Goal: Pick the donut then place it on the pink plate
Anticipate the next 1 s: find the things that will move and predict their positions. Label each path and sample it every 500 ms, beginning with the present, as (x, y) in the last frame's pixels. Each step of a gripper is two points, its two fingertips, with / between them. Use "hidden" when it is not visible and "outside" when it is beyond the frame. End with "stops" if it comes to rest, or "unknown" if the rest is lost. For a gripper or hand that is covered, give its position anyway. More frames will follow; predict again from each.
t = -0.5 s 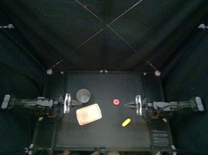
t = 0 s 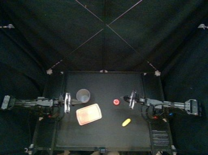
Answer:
right gripper: (120, 97)/(120, 98) (119, 95)/(118, 100) (117, 97)/(115, 103)

